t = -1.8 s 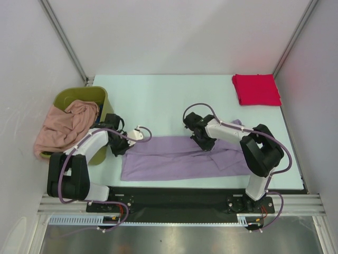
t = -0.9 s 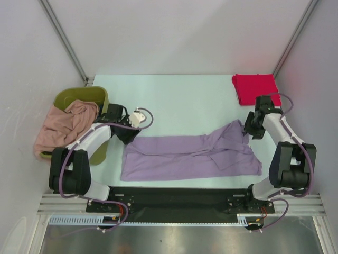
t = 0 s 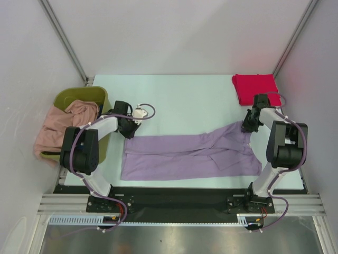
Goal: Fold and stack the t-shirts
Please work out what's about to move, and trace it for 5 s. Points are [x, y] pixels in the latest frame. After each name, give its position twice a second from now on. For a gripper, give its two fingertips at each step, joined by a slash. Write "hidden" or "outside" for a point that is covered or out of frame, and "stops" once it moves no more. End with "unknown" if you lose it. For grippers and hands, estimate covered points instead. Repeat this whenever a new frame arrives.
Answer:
robot's left gripper: [133, 137]/[133, 137] [129, 135]/[129, 135] [122, 124]/[131, 131] [121, 123]/[132, 129] [122, 123]/[132, 130] [126, 121]/[136, 129] [172, 121]/[173, 133] [215, 155]/[211, 163] [214, 159]/[211, 164] [214, 160]/[214, 161] [218, 155]/[218, 155]
robot's right gripper: [244, 131]/[244, 131] [247, 132]/[251, 134] [229, 129]/[236, 131] [223, 138]/[228, 138] [225, 138]/[225, 138] [217, 158]/[219, 158] [243, 139]/[249, 144] [258, 152]/[260, 156] [253, 156]/[255, 159] stops

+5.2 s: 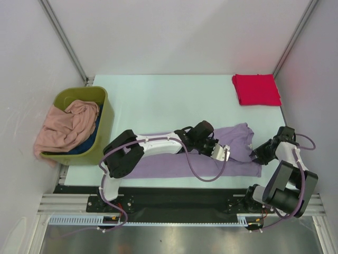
robot's left gripper: [217, 151]/[217, 151] [216, 150]/[216, 150] [213, 153]/[213, 153] [209, 155]/[209, 155] [219, 155]/[217, 162] [219, 159]/[216, 165] [221, 158]/[219, 162] [223, 158]/[222, 160] [228, 155]/[226, 159] [223, 158]/[221, 163] [219, 164]/[219, 164]

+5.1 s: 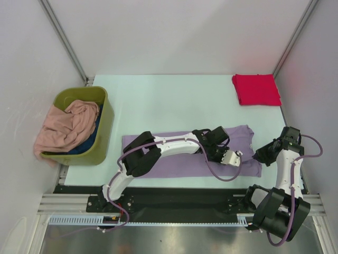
robot's left gripper: [220, 163]/[220, 163] [220, 162]/[220, 162] [222, 160]/[222, 160] [220, 157]/[220, 157] [213, 158]/[213, 158] [212, 157]/[212, 157] [212, 146]/[212, 146] [208, 139]/[209, 144] [204, 128]/[206, 134] [162, 116]/[168, 122] [132, 128]/[139, 133]
robot's right gripper: [254, 157]/[254, 157] [254, 157]/[254, 157] [254, 157]/[254, 157] [255, 157]/[255, 157] [255, 163]/[255, 163] [252, 163]/[252, 163] [250, 147]/[250, 147] [253, 135]/[256, 139] [244, 141]/[245, 142] [257, 142]/[261, 148] [244, 132]/[247, 135]

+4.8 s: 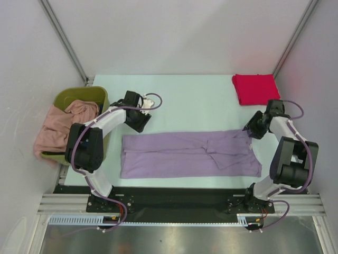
robot's left gripper: [135, 126]/[142, 131] [132, 133]/[137, 136] [129, 131]/[135, 135] [125, 133]/[131, 137] [130, 136]/[130, 136] [130, 136]/[130, 136] [130, 136]/[130, 136] [130, 136]/[130, 136] [130, 136]/[130, 136] [130, 136]/[130, 136] [133, 144]/[133, 144]
robot's right gripper: [244, 130]/[250, 135] [252, 134]/[252, 134] [252, 125]/[259, 131] [247, 127]/[252, 131] [251, 131]/[251, 131] [246, 126]/[251, 129] [247, 132]/[247, 132] [248, 132]/[251, 134] [263, 145]/[268, 152] [256, 163]/[257, 168] [253, 157]/[253, 157]

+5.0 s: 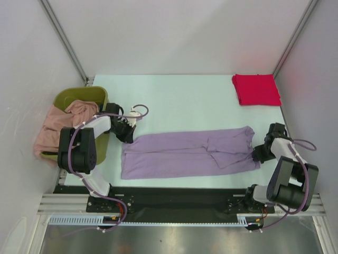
purple t-shirt: [191, 154] [186, 149] [184, 140] [186, 136] [187, 133] stops
robot's left gripper: [133, 143]/[133, 143] [134, 169]/[134, 169] [151, 171]/[151, 171] [167, 163]/[167, 163] [160, 164]/[162, 166] [148, 155]/[148, 161] [150, 160]/[146, 168] [154, 160]/[149, 169] [160, 168]/[158, 172] [159, 175]/[159, 175] [162, 175]/[162, 175]
robot's right gripper: [253, 159]/[253, 159] [231, 121]/[231, 121] [213, 94]/[213, 94] [209, 86]/[209, 86] [211, 74]/[216, 80] [223, 83]/[227, 87] [218, 90]/[218, 90] [214, 81]/[214, 81] [222, 78]/[225, 83] [214, 87]/[217, 91] [212, 85]/[212, 85]

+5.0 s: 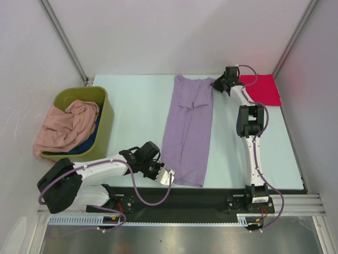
purple t-shirt: [189, 132] [191, 131] [191, 131] [191, 131] [191, 131] [191, 131] [192, 125] [193, 118] [193, 114] stops
robot's left gripper: [162, 175]/[162, 175] [169, 172]/[167, 176] [162, 172]/[158, 178] [168, 180]/[163, 185] [165, 181]/[165, 181] [164, 181]/[164, 181] [171, 148]/[171, 148] [176, 119]/[176, 119] [173, 111]/[173, 111] [172, 100]/[175, 105] [175, 130]/[176, 133]
robot's right gripper: [212, 85]/[212, 85] [211, 78]/[216, 85] [219, 92]/[228, 99] [205, 166]/[216, 169] [205, 178]/[209, 179] [207, 183]/[207, 183] [214, 154]/[214, 154] [213, 121]/[213, 121] [213, 118]/[213, 118] [221, 110]/[226, 114] [207, 126]/[213, 128]

